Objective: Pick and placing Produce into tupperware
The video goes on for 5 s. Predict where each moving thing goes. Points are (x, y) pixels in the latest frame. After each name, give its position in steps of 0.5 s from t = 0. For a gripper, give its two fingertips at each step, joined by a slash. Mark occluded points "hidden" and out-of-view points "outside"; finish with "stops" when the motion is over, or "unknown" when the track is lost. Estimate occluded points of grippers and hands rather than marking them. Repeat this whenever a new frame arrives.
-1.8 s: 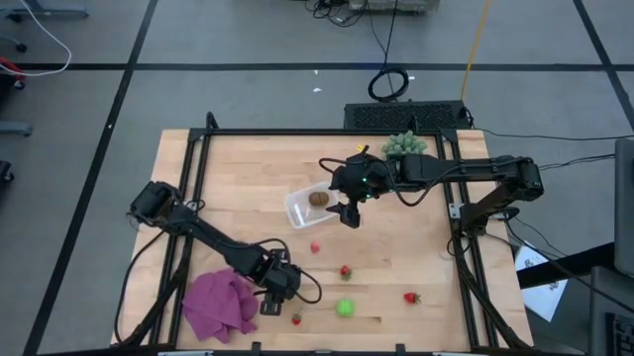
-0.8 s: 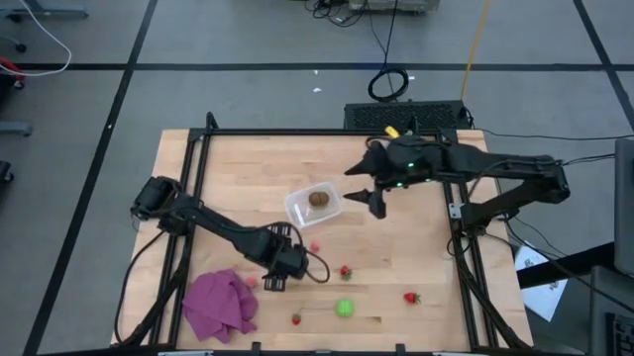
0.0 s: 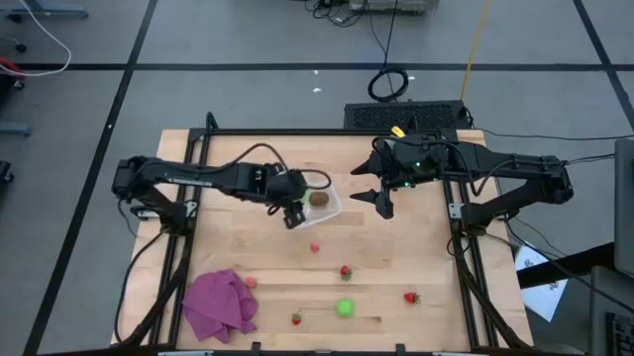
robot's left gripper: (296, 191)/(302, 204) (297, 191)/(307, 200) (295, 196)/(306, 204) (294, 196)/(305, 204) (299, 201)/(310, 209) (300, 203)/(310, 212) (303, 203)/(313, 212) (301, 200)/(315, 213) (296, 198)/(308, 212) (265, 248)/(274, 266) (249, 266)/(260, 282)
robot's right gripper: (350, 195)/(351, 174) (351, 195)/(351, 173) (354, 198)/(354, 176) (354, 198)/(354, 176) (354, 198)/(354, 176) (354, 199)/(354, 177) (354, 199)/(354, 177) (354, 199)/(354, 177) (354, 201)/(354, 179) (355, 209)/(354, 187) (352, 212)/(350, 189)

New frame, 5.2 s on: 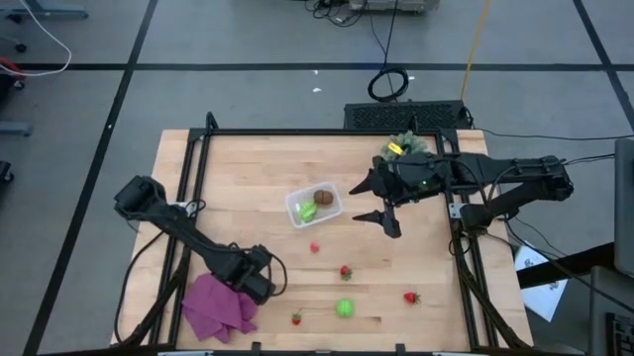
robot's left gripper: (247, 268)/(258, 283) (244, 274)/(256, 288) (244, 275)/(255, 289) (245, 274)/(256, 288) (245, 276)/(255, 288) (248, 277)/(254, 284) (249, 276)/(255, 284) (265, 248)/(270, 255) (287, 203)/(291, 211) (295, 195)/(299, 202) (296, 198)/(300, 205)
robot's right gripper: (352, 217)/(349, 194) (353, 220)/(349, 197) (352, 220)/(349, 197) (352, 220)/(349, 197) (352, 220)/(349, 197) (352, 220)/(349, 197) (352, 220)/(349, 197) (351, 220)/(348, 196) (347, 213)/(343, 188) (344, 201)/(343, 176) (345, 201)/(343, 175)

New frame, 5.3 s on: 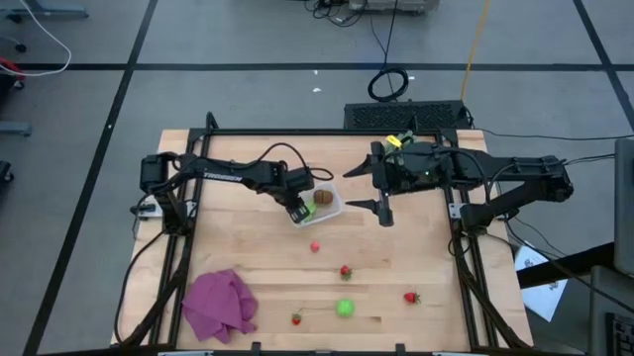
robot's left gripper: (294, 198)/(298, 205) (294, 197)/(298, 204) (293, 196)/(300, 206) (294, 194)/(301, 206) (291, 237)/(296, 251) (262, 228)/(269, 242) (236, 209)/(245, 221) (223, 198)/(232, 209) stops
robot's right gripper: (345, 201)/(344, 176) (346, 202)/(344, 177) (345, 202)/(344, 177) (346, 202)/(344, 177) (348, 204)/(346, 179) (333, 218)/(332, 195) (324, 225)/(322, 202) (314, 214)/(312, 189) (316, 230)/(313, 210) (316, 256)/(313, 236) (313, 260)/(310, 241)

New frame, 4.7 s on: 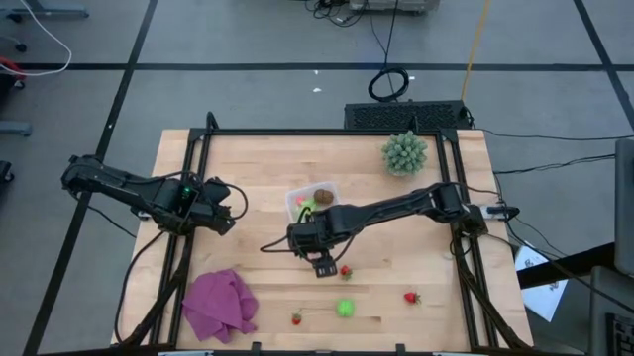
robot's right gripper: (315, 260)/(312, 241) (314, 259)/(311, 240) (315, 260)/(312, 242) (315, 258)/(313, 244) (315, 257)/(313, 245) (315, 255)/(314, 247) (315, 254)/(314, 247) (308, 243)/(307, 236) (303, 209)/(303, 202) (317, 208)/(317, 201) (321, 208)/(321, 201)

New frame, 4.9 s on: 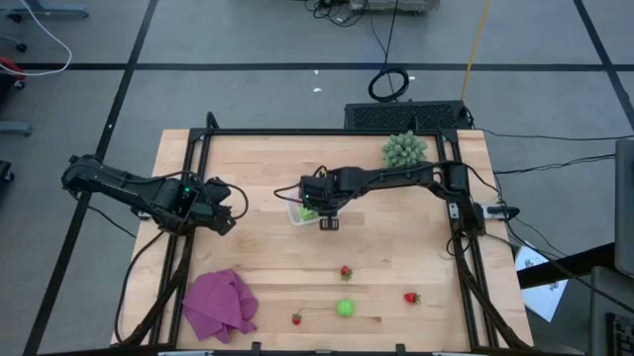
robot's right gripper: (321, 208)/(321, 201) (320, 210)/(320, 199) (315, 208)/(314, 197) (323, 249)/(321, 236) (335, 278)/(337, 265) (343, 275)/(346, 260) (343, 275)/(347, 260) (356, 271)/(355, 256) (363, 269)/(358, 255) (353, 267)/(345, 254) (350, 273)/(341, 260)

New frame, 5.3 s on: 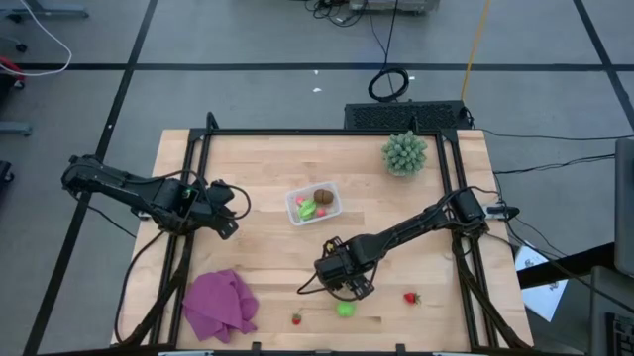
robot's right gripper: (346, 279)/(338, 266) (347, 279)/(340, 266) (345, 280)/(338, 266) (344, 278)/(339, 269) (342, 271)/(337, 263) (320, 240)/(316, 231) (306, 207)/(304, 197) (301, 206)/(301, 196) (312, 211)/(312, 201) (318, 210)/(318, 201) (322, 211)/(322, 202)

